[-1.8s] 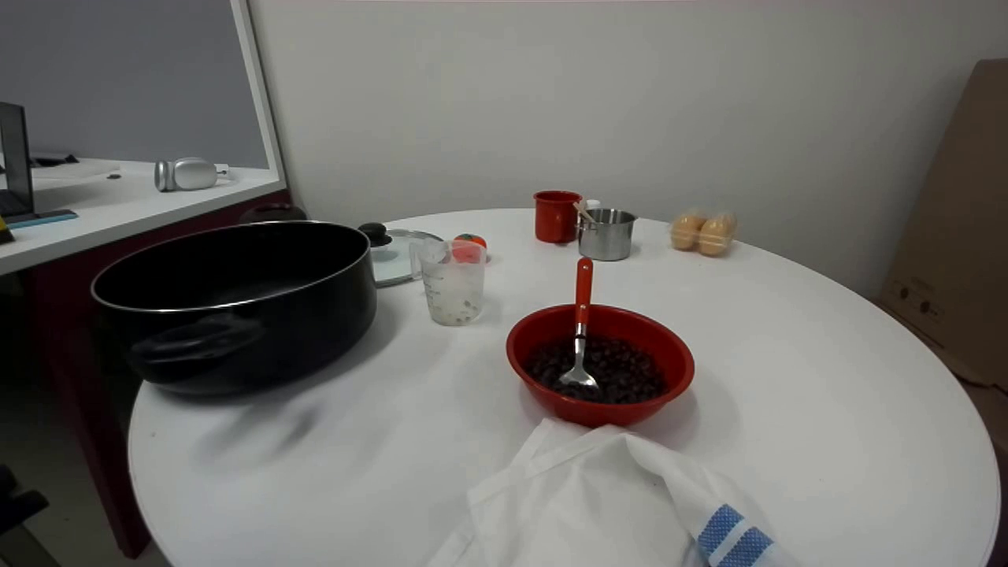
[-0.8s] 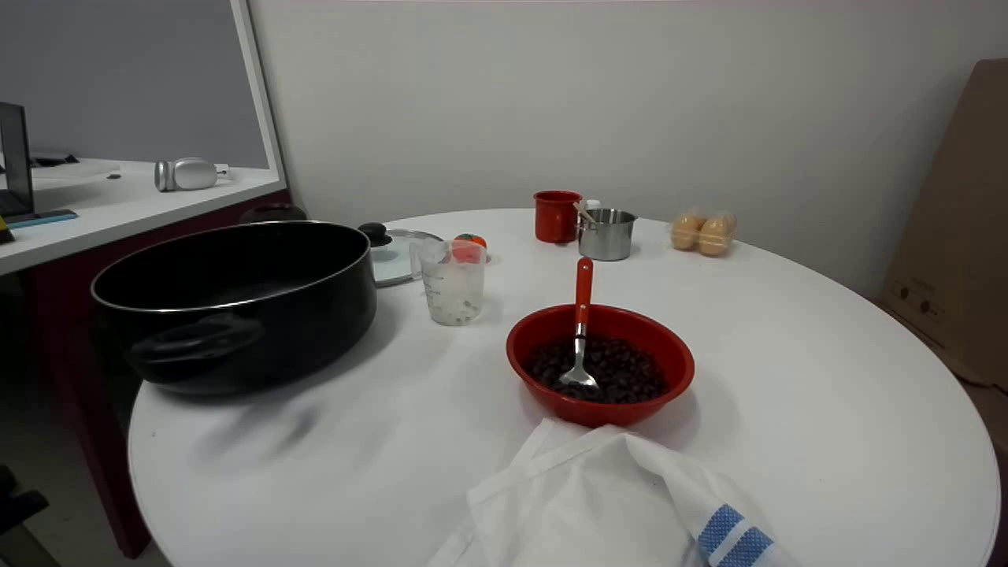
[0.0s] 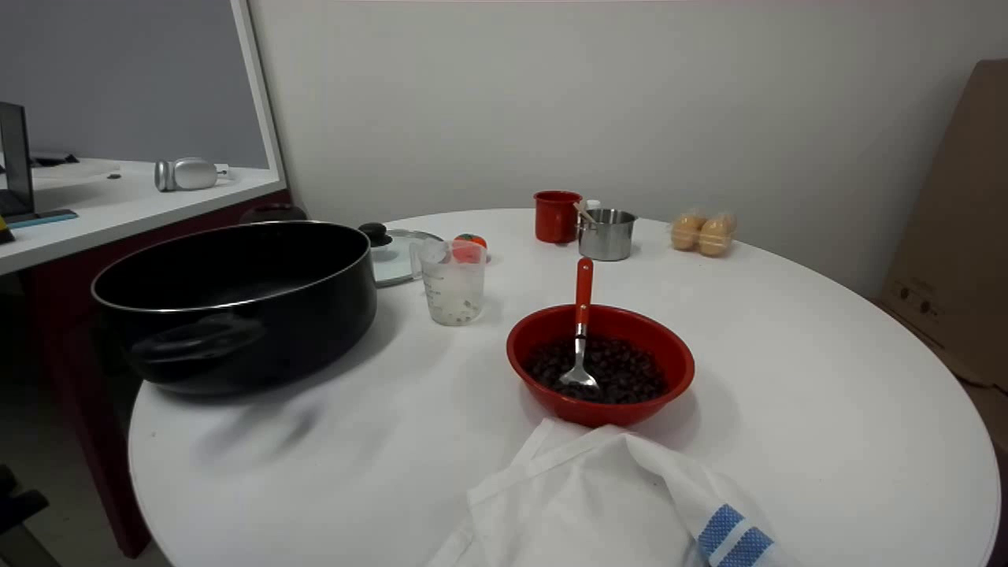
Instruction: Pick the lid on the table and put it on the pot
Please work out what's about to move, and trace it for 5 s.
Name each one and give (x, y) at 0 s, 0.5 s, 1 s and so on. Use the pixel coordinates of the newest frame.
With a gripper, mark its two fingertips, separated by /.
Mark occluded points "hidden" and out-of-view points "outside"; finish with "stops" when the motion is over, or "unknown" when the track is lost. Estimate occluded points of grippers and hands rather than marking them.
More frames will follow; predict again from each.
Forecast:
gripper: outside outside outside (542, 17)/(447, 14) (542, 15)/(447, 13) (542, 15)/(447, 13) (542, 15)/(447, 13) (542, 15)/(447, 13) (542, 15)/(447, 13) (538, 26)/(445, 22) (484, 81)/(400, 74)

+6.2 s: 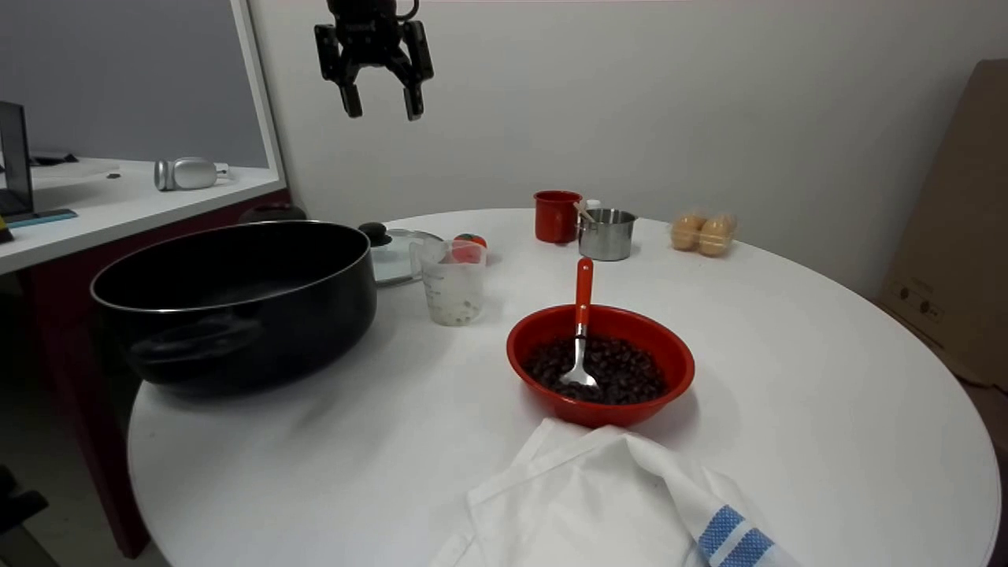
glass lid with black knob: (375, 257) (375, 257) (375, 257) (375, 257) (375, 257) (375, 257) (378, 257) (389, 256) (407, 254) (433, 237) (449, 195)
red tomato: (469, 250) (469, 250) (469, 250) (469, 250) (469, 250) (469, 250) (469, 250) (479, 250) (498, 250) (514, 250) (517, 250)
gripper: (413, 120)/(358, 118) (416, 165)/(367, 161) (408, 193)/(360, 188) (395, 194)/(348, 187) (397, 218)/(351, 211) (392, 226)/(348, 219) (397, 237)/(365, 233) (396, 237)/(373, 234) (418, 233)/(395, 231) (446, 217)/(422, 216) (464, 173)/(439, 172)

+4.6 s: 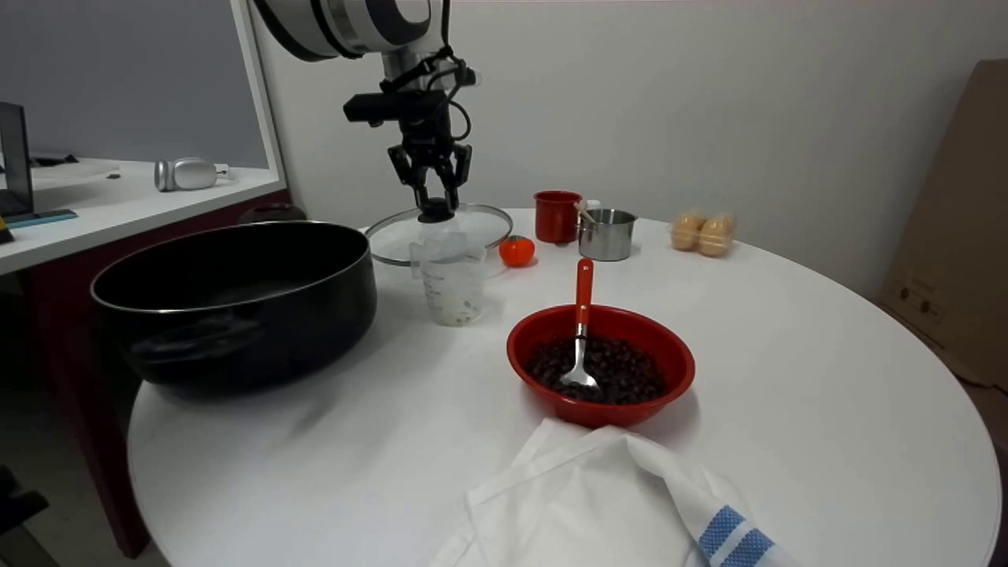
glass lid with black knob: (438, 233) (452, 185) (466, 137) (418, 154) (361, 180) (303, 205) (234, 215) (205, 226) (196, 226) (209, 228) (230, 233)
gripper: (450, 211)/(426, 210) (467, 161)/(441, 160) (482, 113)/(452, 113) (487, 91)/(451, 92) (411, 123)/(368, 123) (347, 174)/(298, 175) (284, 179)/(231, 182) (258, 187)/(204, 190) (237, 189)/(183, 193) (251, 191)/(199, 195) (272, 196)/(222, 197)

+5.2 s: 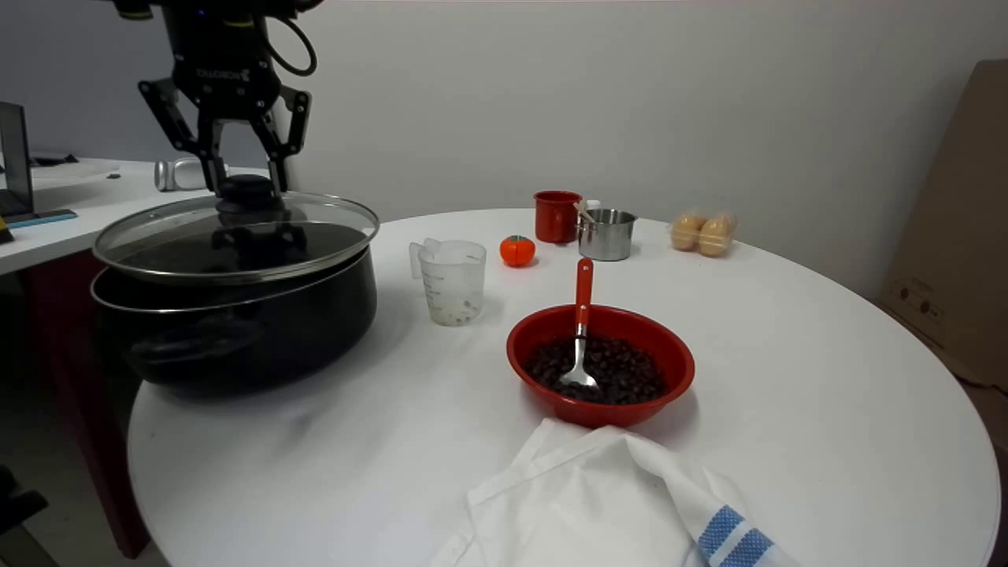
glass lid with black knob: (238, 235) (233, 245) (233, 250) (225, 248) (206, 239) (199, 235) (207, 238) (214, 244) (220, 252) (225, 259) (225, 260)
gripper: (278, 196)/(228, 196) (275, 206)/(226, 206) (274, 212)/(224, 212) (271, 210)/(221, 210) (249, 195)/(197, 196) (240, 197)/(186, 198) (251, 192)/(199, 195) (253, 205)/(202, 210) (264, 215)/(214, 221) (286, 200)/(193, 211) (355, 141)/(265, 152)

